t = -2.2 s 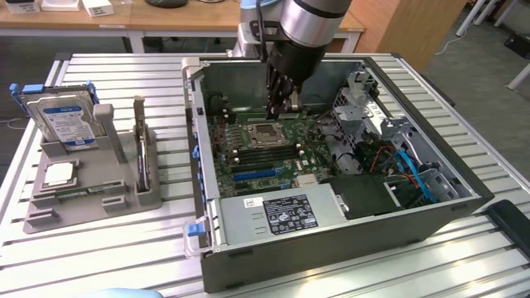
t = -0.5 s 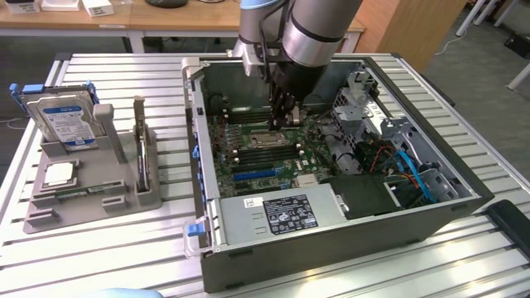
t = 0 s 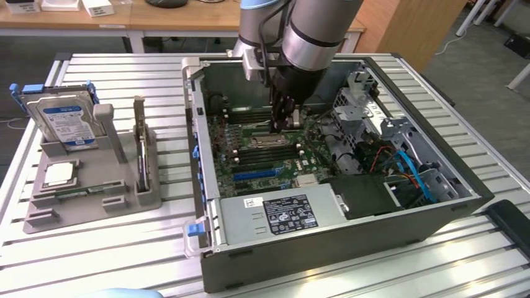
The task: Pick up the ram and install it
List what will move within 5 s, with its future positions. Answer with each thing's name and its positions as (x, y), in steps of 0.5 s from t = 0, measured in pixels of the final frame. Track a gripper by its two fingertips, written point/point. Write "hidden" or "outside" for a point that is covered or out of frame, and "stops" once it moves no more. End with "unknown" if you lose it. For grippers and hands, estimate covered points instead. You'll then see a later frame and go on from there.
gripper: (273, 129)/(274, 130) (275, 131)/(275, 132) (275, 132)/(275, 133) (274, 131)/(274, 131) (274, 131)/(274, 132) (274, 132)/(274, 133) (273, 135)/(274, 136) (273, 137)/(273, 137) stops

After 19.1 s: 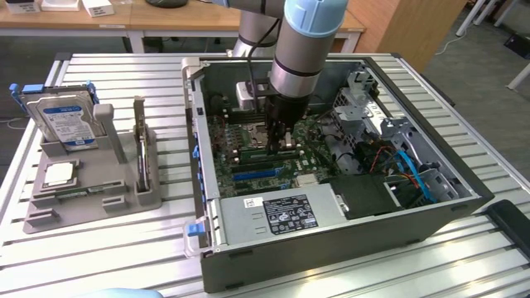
gripper: (270, 152)/(271, 153) (270, 152)/(271, 153) (270, 152)/(271, 153) (270, 150)/(271, 154) (269, 148)/(272, 156) (270, 144)/(273, 152) (271, 139)/(274, 147) (273, 133)/(276, 141) (274, 128)/(277, 137) stops

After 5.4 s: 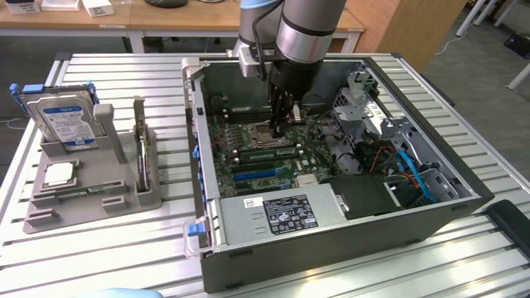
gripper: (274, 128)/(277, 136) (274, 128)/(276, 135) (275, 132)/(275, 132) (276, 132)/(276, 132) (285, 131)/(285, 131) (295, 130)/(295, 130) (303, 129)/(303, 129) (303, 129)/(303, 129) (302, 132)/(302, 132) (301, 135)/(301, 135) (300, 138)/(301, 138)

